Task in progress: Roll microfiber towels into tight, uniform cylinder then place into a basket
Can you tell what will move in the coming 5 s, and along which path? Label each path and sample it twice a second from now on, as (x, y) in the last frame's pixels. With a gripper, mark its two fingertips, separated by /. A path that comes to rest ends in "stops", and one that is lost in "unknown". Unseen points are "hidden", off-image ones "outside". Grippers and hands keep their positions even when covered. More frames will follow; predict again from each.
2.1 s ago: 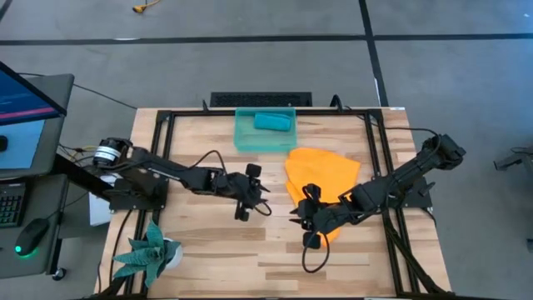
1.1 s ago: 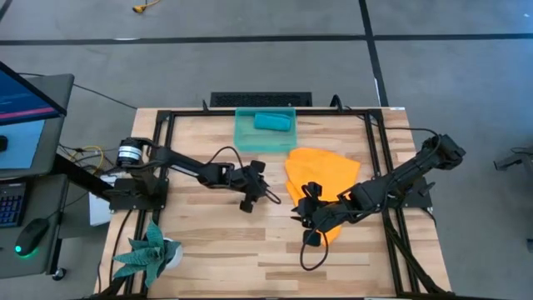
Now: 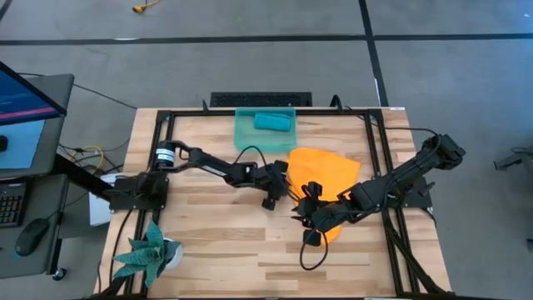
orange microfiber towel: (321, 188) (322, 188) (322, 188) (321, 189) (316, 191) (310, 196) (304, 202) (300, 206) stops
robot's left gripper: (291, 185)/(289, 192) (288, 189)/(286, 195) (285, 195)/(285, 196) (281, 198)/(281, 198) (267, 204)/(267, 204) (255, 218)/(255, 218) (252, 230)/(252, 230) (249, 237)/(249, 237) stops
robot's right gripper: (292, 218)/(292, 211) (291, 218)/(292, 211) (291, 218)/(292, 211) (293, 218)/(293, 211) (294, 217)/(294, 210) (302, 229)/(304, 222) (319, 255)/(321, 248) (319, 252)/(319, 248) (315, 265)/(315, 257) stops

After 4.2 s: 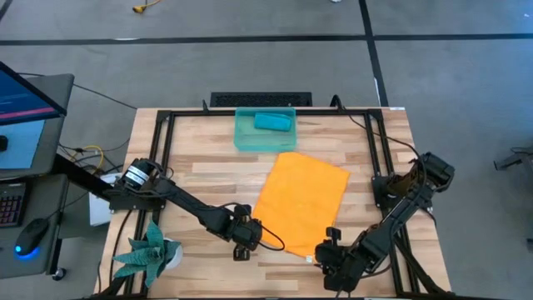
orange microfiber towel: (300, 207) (300, 206) (300, 206) (300, 206) (297, 208) (290, 214) (287, 213) (290, 210) stops
robot's left gripper: (249, 237)/(249, 237) (249, 237)/(249, 237) (249, 236)/(249, 236) (251, 234)/(251, 234) (250, 233)/(250, 233) (241, 235)/(241, 235) (238, 227)/(238, 227) (248, 189)/(248, 189) (264, 179)/(264, 179) stops
robot's right gripper: (314, 266)/(315, 254) (313, 266)/(314, 251) (313, 265)/(315, 252) (313, 256)/(313, 256) (309, 257)/(309, 257) (302, 264)/(302, 264) (298, 268)/(298, 268) (316, 231)/(316, 231) (326, 222)/(326, 222) (326, 214)/(326, 214) (324, 211)/(324, 211)

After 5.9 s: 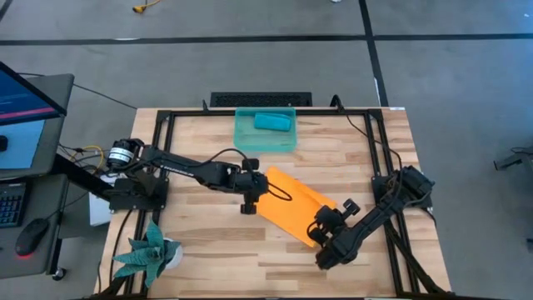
orange microfiber towel: (296, 207) (296, 207) (296, 207) (296, 207) (295, 207) (279, 203) (264, 200) stops
robot's left gripper: (262, 184)/(262, 192) (272, 196)/(271, 204) (272, 198)/(271, 206) (285, 211)/(284, 219) (290, 218)/(290, 225) (270, 220)/(269, 227) (245, 204)/(243, 211) (227, 185)/(226, 191) (222, 180)/(224, 187) (236, 181)/(238, 189) (242, 186)/(243, 194)
robot's right gripper: (328, 209)/(328, 209) (328, 210)/(331, 207) (334, 207)/(341, 201) (321, 179)/(327, 173) (325, 173)/(330, 169) (324, 169)/(330, 165) (323, 168)/(329, 164) (320, 170)/(326, 166) (299, 181)/(303, 175) (278, 185)/(280, 180) (272, 183)/(272, 182)

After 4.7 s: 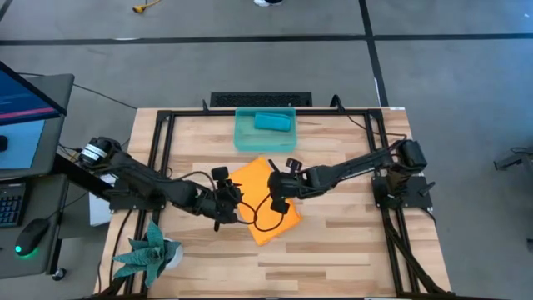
orange microfiber towel: (262, 200) (263, 200) (263, 200) (272, 195) (279, 197) stops
robot's left gripper: (241, 185)/(243, 193) (242, 186)/(243, 194) (242, 187)/(243, 195) (242, 187)/(243, 195) (242, 189)/(243, 197) (242, 190)/(243, 198) (242, 190)/(243, 199) (247, 190)/(248, 204) (261, 219)/(257, 231) (259, 226)/(254, 238) (259, 225)/(256, 235)
robot's right gripper: (274, 185)/(275, 182) (270, 187)/(270, 186) (271, 184)/(271, 184) (275, 183)/(276, 182) (295, 190)/(295, 189) (293, 184)/(294, 183) (310, 176)/(311, 176) (329, 178)/(329, 177) (318, 191)/(319, 190) (315, 188)/(315, 187) (313, 194)/(314, 192)

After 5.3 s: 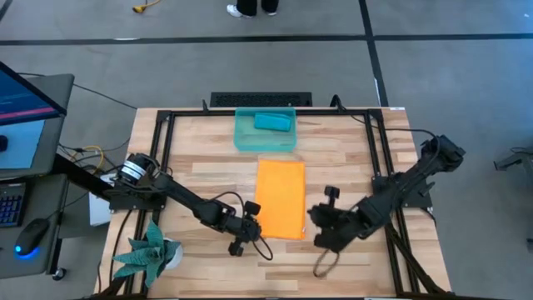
orange microfiber towel: (279, 199) (280, 199) (280, 199) (280, 199) (280, 199) (280, 199) (280, 199) (282, 201) (282, 209) (279, 219) (282, 216)
robot's left gripper: (259, 228)/(257, 232) (258, 230)/(258, 231) (258, 231)/(258, 231) (258, 229)/(258, 230) (257, 229)/(257, 230) (257, 229)/(257, 229) (257, 229)/(257, 229) (256, 230)/(255, 230) (249, 233)/(248, 233) (245, 234)/(245, 234) (255, 211)/(255, 211)
robot's right gripper: (307, 212)/(308, 211) (308, 230)/(308, 228) (306, 231)/(307, 222) (304, 242)/(305, 231) (297, 245)/(296, 235) (294, 241)/(293, 231) (295, 236)/(296, 228) (295, 233)/(295, 232) (289, 248)/(289, 247) (285, 261)/(285, 260) (291, 244)/(291, 243)

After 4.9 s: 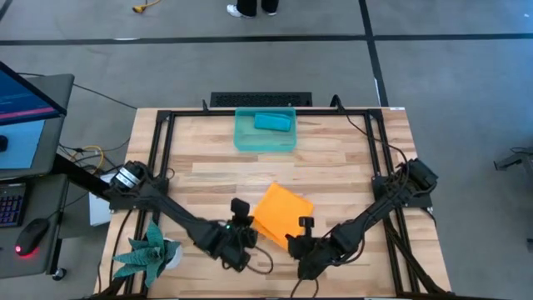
orange microfiber towel: (281, 217) (286, 214) (290, 211) (291, 211) (292, 211) (292, 211) (292, 212) stops
robot's left gripper: (253, 217)/(253, 217) (262, 197)/(262, 197) (264, 195)/(264, 196) (263, 193)/(264, 198) (273, 219)/(271, 226) (271, 217)/(269, 224) (270, 217)/(268, 224) (266, 215)/(264, 221) (265, 218)/(263, 224) (262, 221)/(260, 228) (260, 221)/(258, 227)
robot's right gripper: (290, 248)/(290, 248) (299, 224)/(299, 223) (302, 218)/(302, 218) (305, 217)/(306, 216) (307, 216)/(308, 215) (305, 216)/(310, 209) (294, 229)/(297, 223) (300, 229)/(303, 224) (303, 231)/(305, 226) (303, 238)/(304, 232) (308, 238)/(310, 231)

